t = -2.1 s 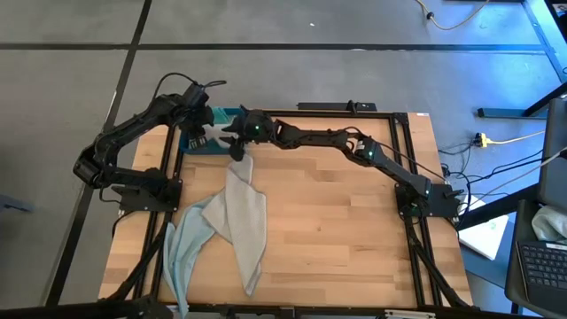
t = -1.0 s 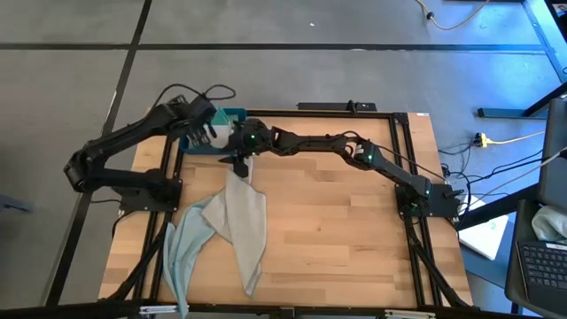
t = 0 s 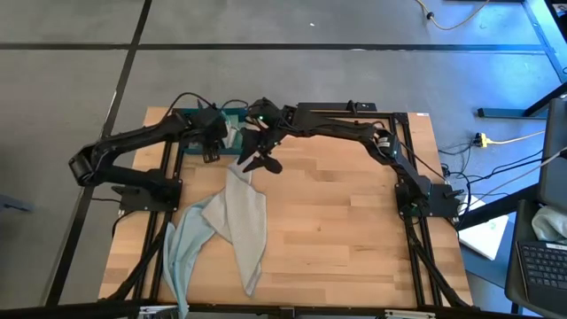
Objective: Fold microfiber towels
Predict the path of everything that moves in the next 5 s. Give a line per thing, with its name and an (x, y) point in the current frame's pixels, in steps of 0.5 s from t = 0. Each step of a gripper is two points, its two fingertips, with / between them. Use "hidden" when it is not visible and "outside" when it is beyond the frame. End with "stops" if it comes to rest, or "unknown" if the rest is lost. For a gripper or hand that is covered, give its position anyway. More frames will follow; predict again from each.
robot's left gripper: (214, 134)/(216, 143) (211, 106)/(215, 116) (215, 133)/(217, 142) (211, 106)/(215, 114) (210, 103)/(214, 112) (200, 112)/(206, 119) (199, 113)/(205, 121) (214, 109)/(220, 117) (229, 158)/(231, 167) (242, 144)/(245, 154) (252, 166)/(253, 176)
robot's right gripper: (243, 172)/(238, 164) (246, 171)/(241, 164) (247, 175)/(241, 168) (247, 190)/(241, 183) (247, 190)/(241, 182) (247, 187)/(240, 180) (251, 199)/(245, 192) (254, 178)/(252, 168) (261, 208)/(262, 199) (260, 200)/(260, 192) (271, 205)/(271, 197)

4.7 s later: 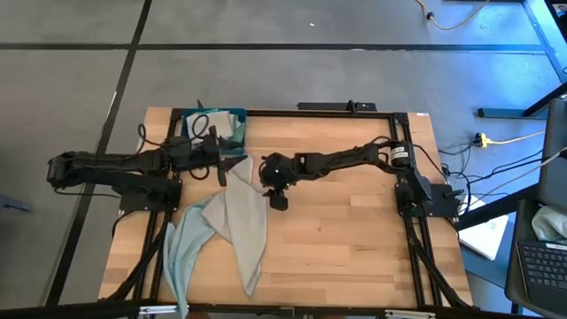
light gray microfiber towel: (240, 219) (240, 219) (240, 219) (240, 219) (240, 219) (240, 219) (240, 219) (241, 218) (250, 215) (263, 213) (279, 211)
robot's left gripper: (246, 146)/(248, 156) (252, 172)/(253, 183) (257, 184)/(260, 195) (267, 198)/(269, 209) (266, 186)/(269, 198) (263, 186)/(266, 198) (262, 183)/(265, 195) (261, 181)/(265, 192) (263, 176)/(267, 187) (265, 182)/(268, 193) (265, 184)/(268, 195)
robot's right gripper: (263, 197)/(263, 189) (272, 211)/(271, 203) (278, 230)/(273, 221) (288, 238)/(283, 230) (273, 246)/(267, 238) (269, 249)/(261, 236) (262, 252)/(255, 241) (261, 242)/(261, 241) (269, 218)/(269, 217) (303, 204)/(302, 203) (322, 233)/(321, 231)

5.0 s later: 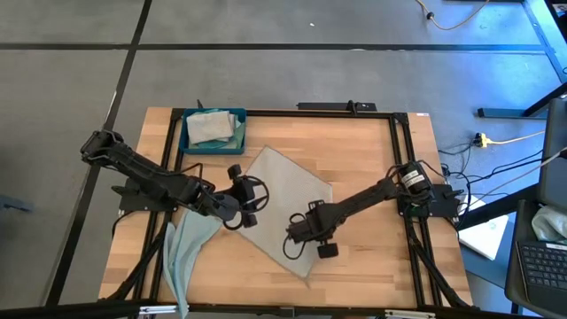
light gray microfiber towel: (279, 211) (283, 215) (283, 216) (281, 213) (278, 208) (268, 201) (268, 201) (268, 201) (268, 202) (268, 202) (263, 205)
robot's left gripper: (265, 184)/(268, 195) (266, 184)/(269, 195) (266, 181)/(269, 192) (266, 178)/(270, 189) (266, 182)/(268, 194) (260, 175)/(263, 186) (261, 173)/(265, 182) (264, 187)/(265, 195) (261, 188)/(262, 195) (260, 202)/(260, 208) (246, 216)/(247, 222)
robot's right gripper: (322, 233)/(321, 231) (332, 242)/(331, 239) (328, 239)/(327, 236) (322, 240)/(321, 237) (301, 213)/(300, 212) (276, 190)/(276, 189) (272, 193)/(272, 192) (275, 194)/(274, 192) (275, 194)/(274, 192) (275, 193)/(275, 192) (277, 189)/(277, 188)

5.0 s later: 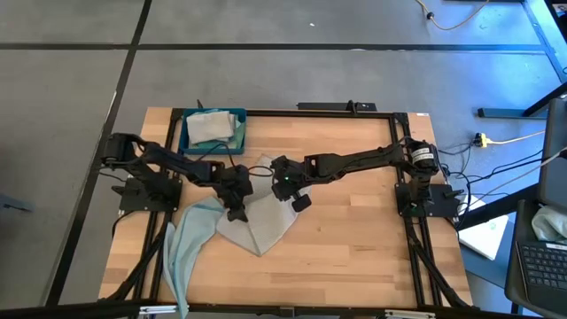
robot's left gripper: (246, 216)/(247, 222) (249, 212)/(250, 216) (247, 217)/(248, 219) (244, 226)/(244, 227) (241, 230)/(241, 230) (233, 232)/(233, 232) (228, 238)/(228, 238) (227, 237)/(227, 237) (227, 237)/(227, 237) (228, 235)/(228, 235) (232, 228)/(232, 228)
robot's right gripper: (277, 189)/(277, 188) (277, 192)/(277, 192) (284, 190)/(283, 188) (279, 187)/(278, 185) (277, 190)/(274, 185) (292, 187)/(286, 175) (302, 194)/(296, 184) (295, 188)/(290, 181) (297, 187)/(291, 181) (294, 186)/(287, 181) (291, 188)/(288, 186)

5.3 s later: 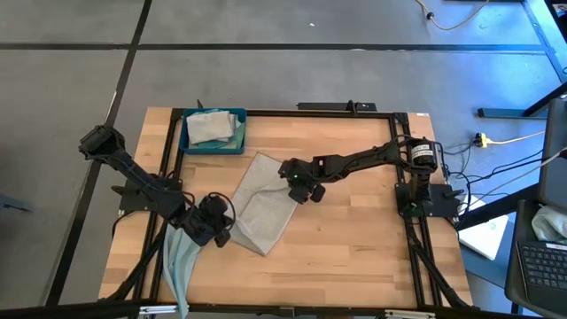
robot's left gripper: (234, 222)/(234, 222) (233, 224)/(233, 224) (228, 234)/(228, 234) (220, 232)/(220, 232) (219, 232)/(219, 232) (218, 233)/(218, 233) (218, 233)/(218, 233) (217, 230)/(218, 232) (235, 228)/(236, 230) (219, 225)/(220, 226) (214, 229)/(215, 230)
robot's right gripper: (290, 186)/(289, 186) (275, 175)/(274, 175) (274, 164)/(274, 164) (266, 155)/(266, 155) (265, 159)/(265, 159) (267, 154)/(267, 154) (266, 161)/(265, 155) (276, 169)/(274, 162) (290, 186)/(286, 179) (292, 191)/(289, 184) (295, 195)/(292, 188)

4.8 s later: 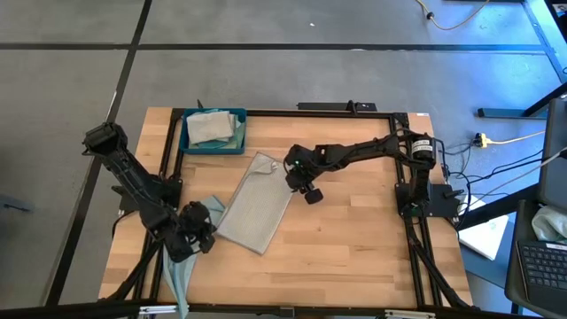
light gray microfiber towel: (257, 203) (257, 203) (257, 204) (271, 216) (286, 230) (295, 241) stops
robot's left gripper: (215, 228)/(216, 230) (215, 226)/(217, 229) (219, 217)/(224, 224) (238, 205)/(241, 214) (254, 221)/(256, 231) (274, 222)/(274, 234) (280, 219)/(280, 230) (279, 220)/(279, 231) (277, 216)/(278, 227) (282, 210)/(283, 220) (283, 215)/(285, 226)
robot's right gripper: (293, 192)/(289, 186) (297, 197)/(294, 191) (294, 197)/(291, 191) (314, 218)/(311, 212) (331, 256)/(329, 252) (332, 254)/(331, 251) (324, 226)/(324, 221) (333, 206)/(332, 201) (340, 198)/(340, 193) (332, 204)/(332, 200) (334, 216)/(333, 211)

